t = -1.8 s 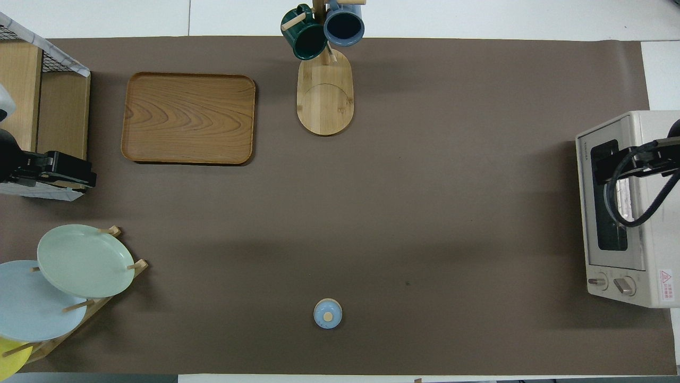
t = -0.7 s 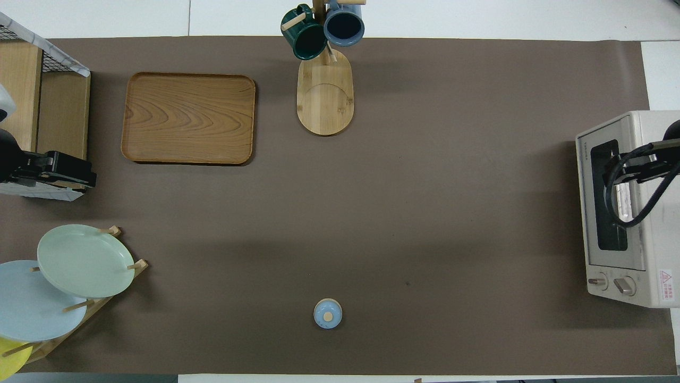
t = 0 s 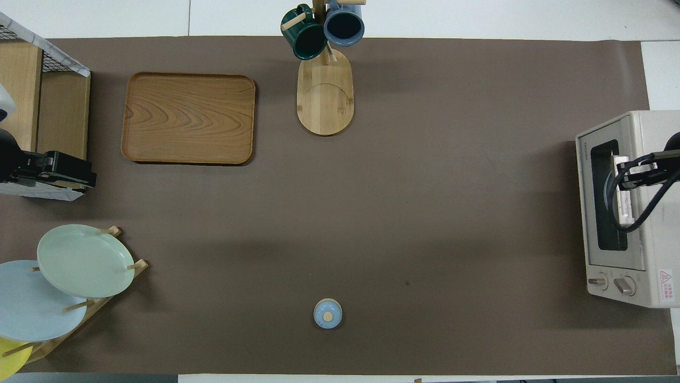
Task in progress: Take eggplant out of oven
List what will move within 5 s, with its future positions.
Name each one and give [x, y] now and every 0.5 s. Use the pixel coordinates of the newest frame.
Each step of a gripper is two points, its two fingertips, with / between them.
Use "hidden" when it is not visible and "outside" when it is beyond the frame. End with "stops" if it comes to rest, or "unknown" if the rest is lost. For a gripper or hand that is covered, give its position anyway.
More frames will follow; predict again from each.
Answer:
toaster oven door: [613, 195] [613, 195] [613, 195] [613, 195] [613, 195] [613, 195] [613, 195] [613, 195] [613, 195] [587, 195] [563, 198]
robot's right gripper: [624, 185]/[623, 185] [613, 190]/[613, 190] [606, 192]/[605, 192] [608, 198]/[607, 198] [616, 196]/[616, 196] [608, 202]/[608, 202] [602, 198]/[601, 198] [628, 190]/[628, 190] [627, 192]/[626, 192] [589, 192]/[589, 192] [531, 193]/[531, 193]

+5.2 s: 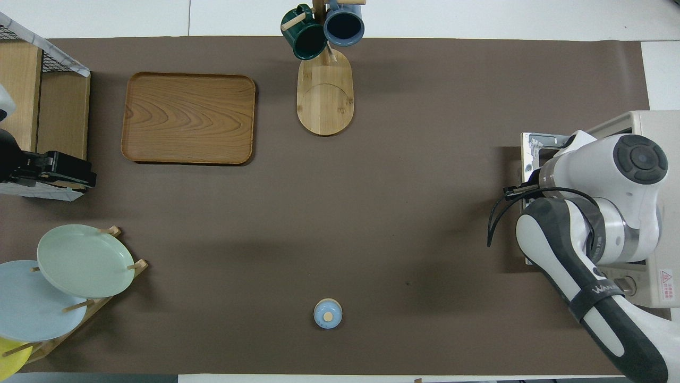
light blue plate: hidden hidden hidden hidden hidden hidden [520, 190] [427, 208] [353, 216] [332, 217] [321, 218]
dark purple eggplant: hidden hidden hidden hidden hidden hidden hidden [422, 203] [350, 211] [328, 212] [318, 213]
robot's right gripper: [516, 195]/[515, 195] [500, 191]/[499, 191] [542, 187]/[521, 190] [567, 192]/[546, 194] [562, 195]/[543, 196] [557, 199]/[555, 199] [490, 202]/[489, 203] [387, 223]/[386, 224] [307, 224]/[306, 225] [282, 228]/[279, 229] [312, 206]/[300, 207]

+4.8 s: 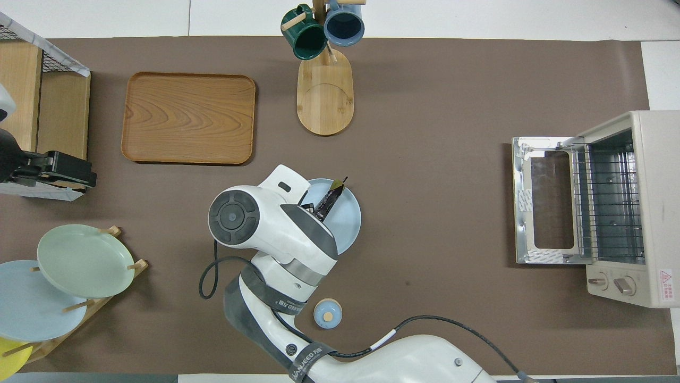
toaster oven door: [550, 200] [550, 200] [550, 200] [550, 200] [550, 200] [552, 200] [562, 198] [596, 195] [613, 195] stops
robot's left gripper: [88, 178]/[31, 179] [88, 178]/[31, 179] [88, 178]/[31, 179] [88, 178]/[31, 179] [90, 179]/[33, 178] [98, 178]/[40, 176] [179, 179]/[126, 168] [275, 183]/[233, 166] [305, 196]/[270, 175] [314, 218]/[283, 194] [318, 226]/[288, 202]
robot's right gripper: [294, 217]/[282, 219] [371, 194]/[370, 194] [465, 188]/[465, 188] [490, 196]/[490, 197] [496, 199]/[496, 199] [508, 202]/[507, 202] [520, 199]/[520, 199] [596, 192]/[596, 192] [630, 198]/[630, 198] [645, 179]/[635, 182] [652, 177]/[599, 188]

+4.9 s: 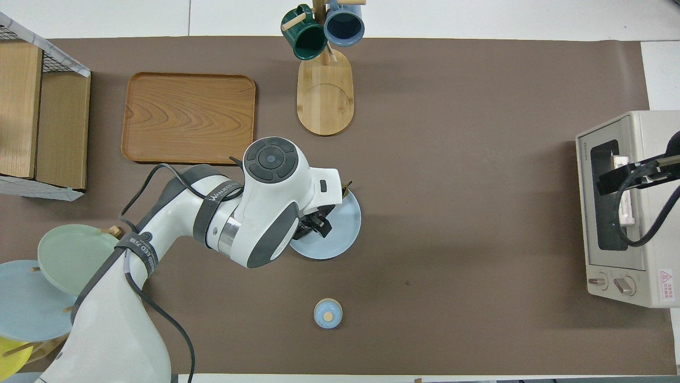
dark purple eggplant: [318, 213] [318, 213] [318, 213] [318, 213] [319, 211] [317, 206] [283, 178] [219, 141] [190, 118] [194, 109] [198, 107]
robot's left gripper: [317, 225]/[287, 202] [320, 230]/[291, 207] [320, 233]/[293, 211] [319, 234]/[297, 216] [320, 238]/[299, 220] [315, 233]/[303, 223] [294, 204]/[279, 197] [214, 160]/[197, 158] [202, 132]/[187, 133] [203, 123]/[188, 125] [212, 120]/[181, 122]
robot's right gripper: [652, 178]/[603, 189] [643, 173]/[585, 186] [653, 175]/[594, 185] [658, 174]/[599, 183] [666, 175]/[606, 182] [675, 172]/[615, 177] [672, 172]/[612, 177] stops

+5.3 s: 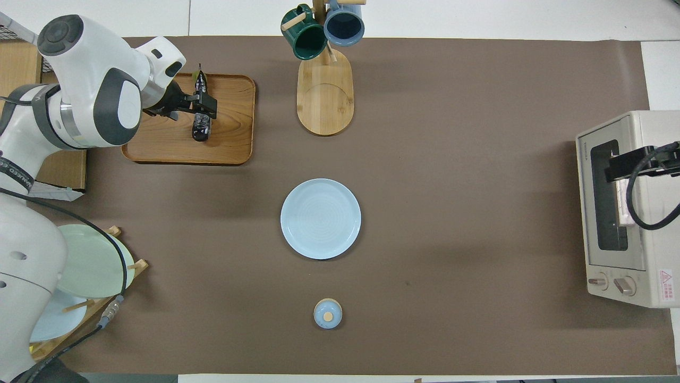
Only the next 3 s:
robot's left gripper: [211, 111]/[176, 113] [169, 96]/[125, 97] [99, 136]/[46, 138] [102, 197]/[48, 198] [99, 197]/[42, 196] stops

